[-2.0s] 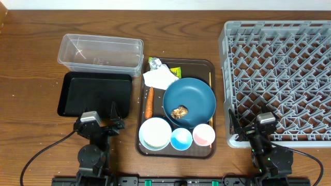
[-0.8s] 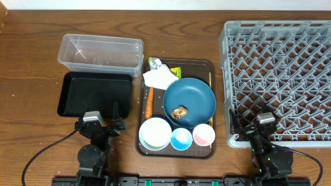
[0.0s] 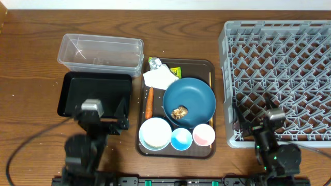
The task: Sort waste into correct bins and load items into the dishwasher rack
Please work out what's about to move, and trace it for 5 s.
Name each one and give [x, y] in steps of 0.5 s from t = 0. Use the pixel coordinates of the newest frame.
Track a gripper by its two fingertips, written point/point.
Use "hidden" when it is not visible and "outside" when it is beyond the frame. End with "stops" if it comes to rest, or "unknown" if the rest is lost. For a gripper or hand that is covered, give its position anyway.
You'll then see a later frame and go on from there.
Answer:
dark blue plate: [189, 102] [189, 102] [189, 102] [189, 102] [176, 85] [140, 80] [98, 79] [106, 72] [166, 63] [224, 49] [282, 34]
brown food scrap: [179, 112] [179, 112] [179, 112] [179, 112] [177, 102] hidden hidden hidden hidden hidden hidden
robot's left gripper: [96, 98]/[123, 98] [132, 83]/[157, 85] [156, 89]/[174, 94] [164, 97]/[170, 99] [161, 80]/[161, 80] [80, 81]/[81, 80] [88, 74]/[89, 74] [79, 73]/[79, 73] [132, 70]/[132, 70] [134, 69]/[161, 71] [85, 68]/[119, 64]
robot's right gripper: [235, 102]/[264, 97] [233, 72]/[261, 73] [225, 73]/[251, 74] [225, 74]/[250, 76] [225, 75]/[250, 76] [225, 70]/[250, 71] [225, 70]/[250, 71] [224, 70]/[249, 71] [192, 73]/[209, 62] [205, 64]/[205, 64] outside

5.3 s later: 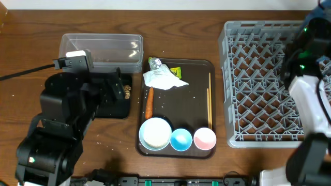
dark blue plate: [317, 26] [313, 46] [306, 58] [294, 60] [282, 61] stops
light blue cup: [181, 139] [181, 139] [181, 139] [181, 139] [181, 139] [181, 139] [181, 139] [181, 139] [178, 135] [171, 114] [165, 85]
robot's left gripper: [83, 75]/[117, 70] [83, 78]/[117, 73] [84, 82]/[117, 78] [84, 83]/[117, 79] [84, 84]/[118, 79] [86, 85]/[119, 81] [144, 115]/[161, 122] [168, 127]/[180, 136] [171, 130]/[173, 132] [161, 102]/[162, 102] [154, 80]/[154, 81]
robot's right gripper: outside outside [322, 34]/outside [293, 32]/[316, 24] [263, 46]/[288, 35] [211, 85]/[229, 83] [203, 79]/[220, 78] [212, 77]/[230, 78] [212, 77]/[230, 79] [206, 80]/[224, 79] [189, 87]/[190, 72]

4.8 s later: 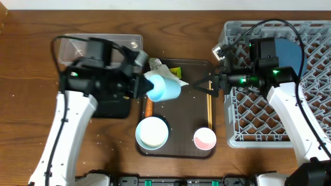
light blue cup: [163, 88] [168, 82] [178, 75] [220, 88] [261, 101] [303, 113] [303, 113] [303, 113] [303, 113] hidden hidden
pink cup: [205, 138] [205, 138] [205, 138] [205, 138] [205, 138] [205, 138] [203, 138] [201, 137] [186, 96] [175, 70] [192, 65]
robot's left gripper: [152, 85]/[152, 86] [158, 80]/[158, 81] [153, 73]/[163, 77] [153, 73]/[164, 77] [149, 79]/[162, 81] [158, 92]/[178, 101] [189, 115]/[203, 132] [197, 128]/[198, 128] [167, 79]/[168, 79] [162, 70]/[162, 70] [163, 71]/[164, 71]
robot's right gripper: [194, 84]/[199, 73] [176, 91]/[173, 74] [185, 83]/[186, 75] [285, 87]/[299, 95] [308, 104]/[320, 118] [298, 87]/[312, 106] [285, 68]/[303, 84] [284, 68]/[302, 84] [242, 71]/[262, 69] [194, 84]/[201, 61] [172, 91]/[173, 72]

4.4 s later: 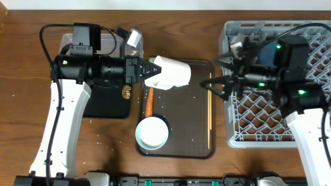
pink cup: [171, 71] [188, 66] [205, 61] [283, 88] [328, 105] [330, 103] stops
robot's right gripper: [202, 81]/[211, 61] [173, 92]/[174, 70] [194, 77]/[200, 64] [294, 75]/[309, 84] outside outside [330, 77]/outside [323, 87]/outside [330, 80]/outside outside outside

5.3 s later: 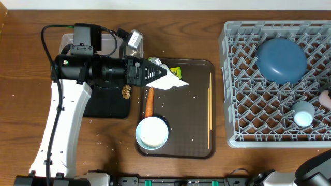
pink cup: [329, 99] [288, 67] [222, 56] [184, 66] [175, 66] [172, 63] [172, 62] [172, 72] [173, 94] [176, 106] [181, 105]
robot's left gripper: [154, 69]/[166, 72] [153, 69]/[165, 72] [152, 69]/[165, 72] [159, 63]/[167, 69] [168, 66]/[172, 74] [169, 68]/[172, 73] [168, 67]/[172, 72] [161, 76]/[172, 79] [163, 101]/[176, 108] [159, 109]/[177, 120] [147, 90]/[169, 102]
robot's right gripper: outside [307, 59]/[307, 59] [222, 56]/[222, 56] [188, 74]/[188, 74] [177, 75]/[177, 75] [177, 78]/[175, 64] [196, 62]/[197, 48] [199, 58]/[208, 57] [206, 59]/[219, 61] [208, 63]/[222, 66] [193, 84]/[209, 82]

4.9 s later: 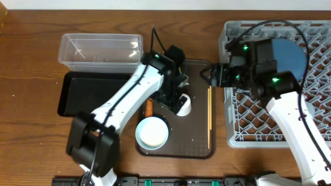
pink cup: [181, 105] [182, 105] [188, 101] [203, 88] [302, 89] hidden hidden hidden [328, 37] stops
robot's left gripper: [155, 98]/[176, 110] [105, 81]/[133, 78] [95, 82]/[124, 77] [95, 83]/[124, 77] [95, 83]/[124, 77] [95, 83]/[124, 77] [95, 83]/[124, 77] [95, 83]/[124, 77] [102, 81]/[129, 75] [131, 89]/[152, 92] [144, 105]/[155, 109]
robot's right gripper: [201, 75]/[216, 75] [177, 99]/[196, 91] [178, 103]/[185, 100] [201, 87]/[210, 84] [312, 81]/[322, 87] outside outside [318, 57]/outside [234, 62]/[251, 65] [218, 67]/[235, 69] [219, 67]/[236, 69]

